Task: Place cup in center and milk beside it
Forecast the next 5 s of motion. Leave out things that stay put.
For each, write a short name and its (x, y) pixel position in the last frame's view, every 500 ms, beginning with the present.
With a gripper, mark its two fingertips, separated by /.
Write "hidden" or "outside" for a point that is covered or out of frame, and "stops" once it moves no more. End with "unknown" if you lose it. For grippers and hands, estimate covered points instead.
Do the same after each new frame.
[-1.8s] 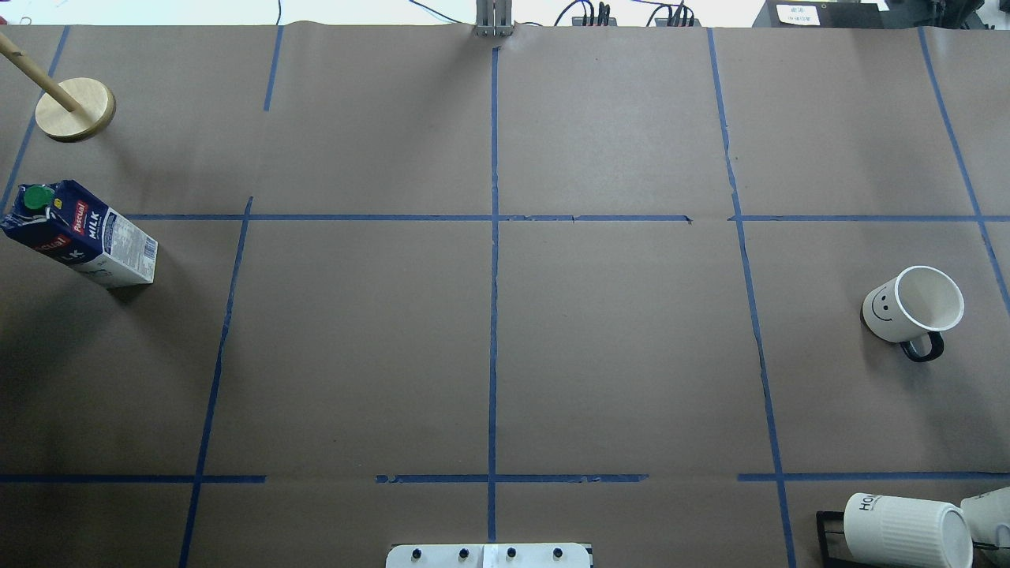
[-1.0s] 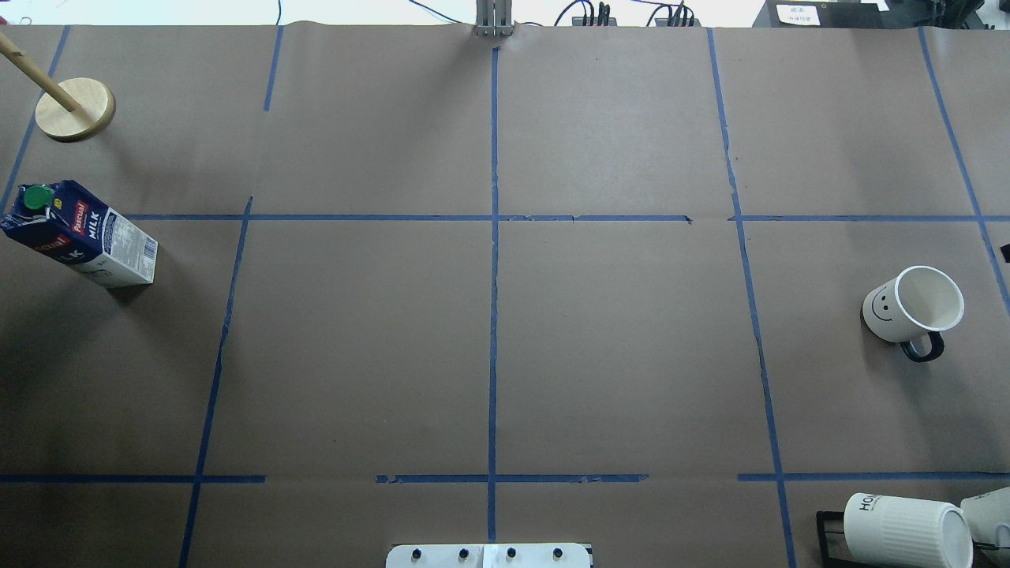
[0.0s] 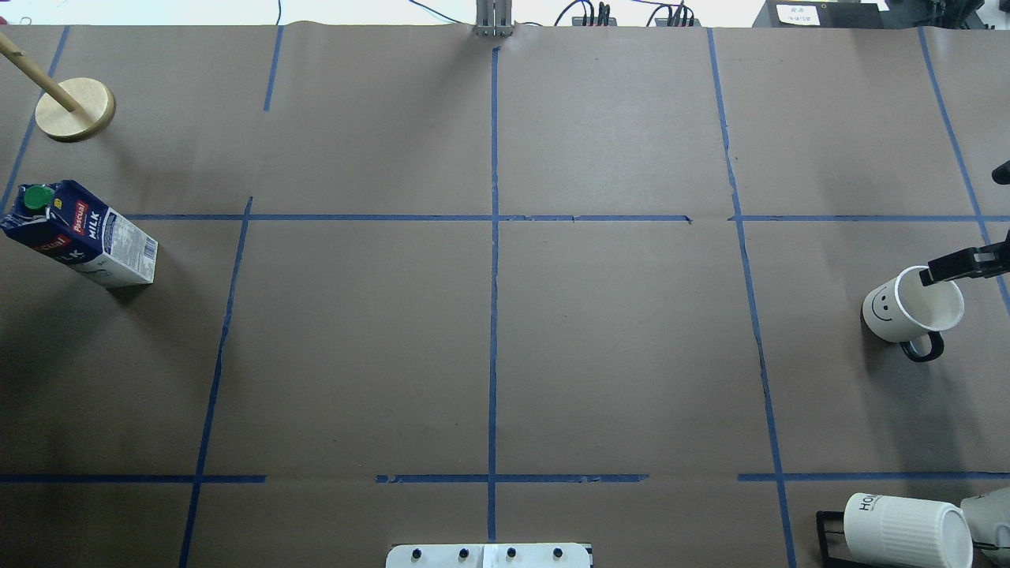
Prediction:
white mug with black handle: (912, 309) (912, 309) (902, 301) (871, 278) (765, 268) (654, 259) (542, 250) (522, 253) stops
robot's right gripper: (924, 281)/(980, 273) (921, 297)/(970, 288) (926, 300)/(943, 296) (894, 274)/(897, 274) (751, 209)/(754, 209) (601, 219)/(604, 219) (559, 251)/(562, 251) (550, 256)/(553, 256) (538, 255)/(556, 257) (558, 188)/(620, 193) (746, 126)/(811, 116)

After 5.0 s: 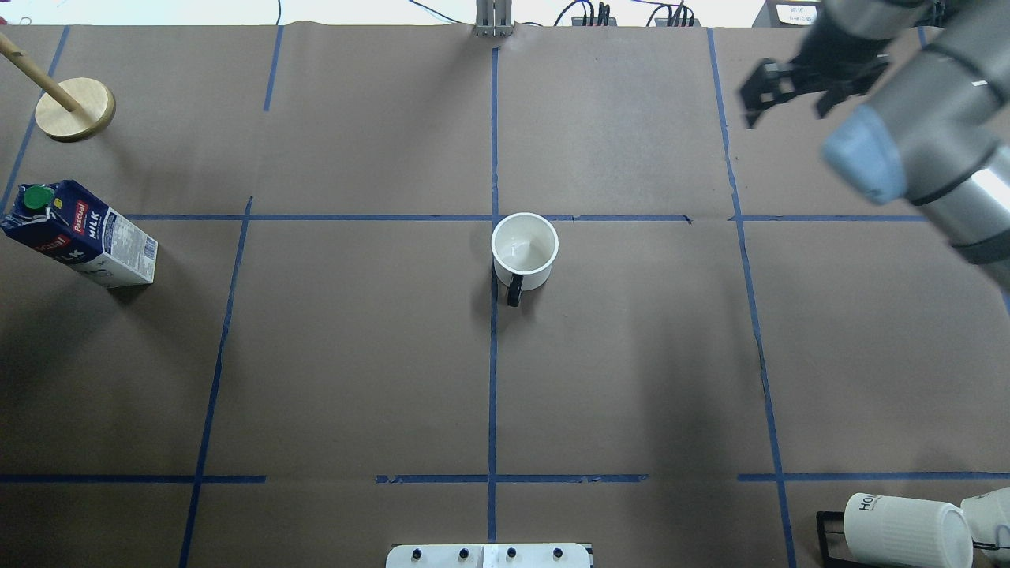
blue and white milk carton: (84, 234) (84, 234) (84, 234) (84, 234) (84, 233) (91, 231) (152, 186) (316, 186) (433, 209) (454, 238) (453, 240)
robot's left gripper: outside outside outside/(19, 174) outside/(62, 194) (15, 223)/(85, 221) (53, 221)/(96, 221) (124, 164)/(156, 165) (288, 166)/(318, 167) (413, 190)/(442, 191) (439, 228)/(467, 231) (410, 205)/(474, 211)
robot's right gripper: (750, 125)/(815, 116) (961, 173)/outside outside outside outside outside outside outside stops

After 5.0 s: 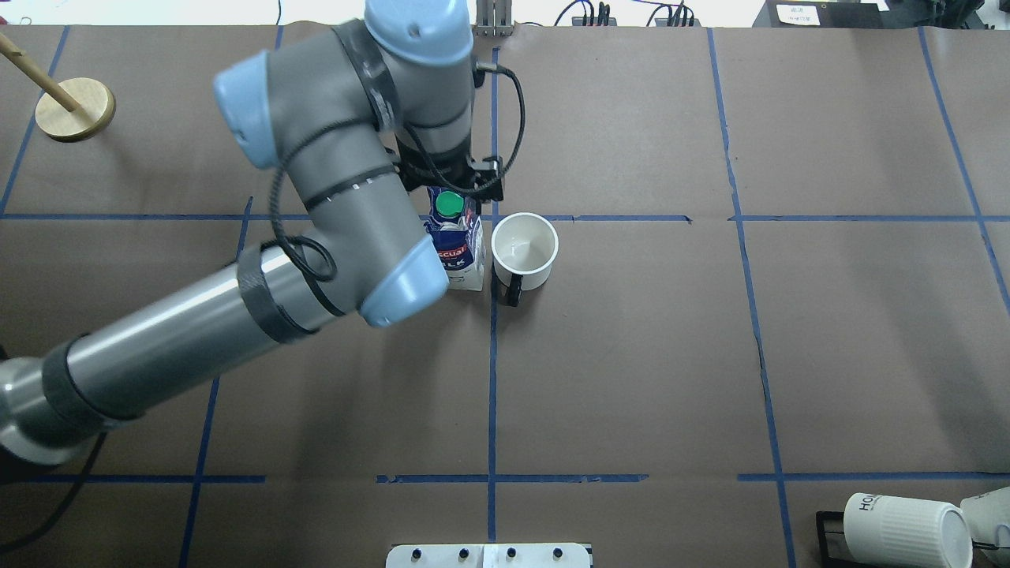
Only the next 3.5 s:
robot's left gripper: (409, 203)/(473, 209) (265, 134)/(333, 148) (63, 121)/(126, 139) outside outside outside stops

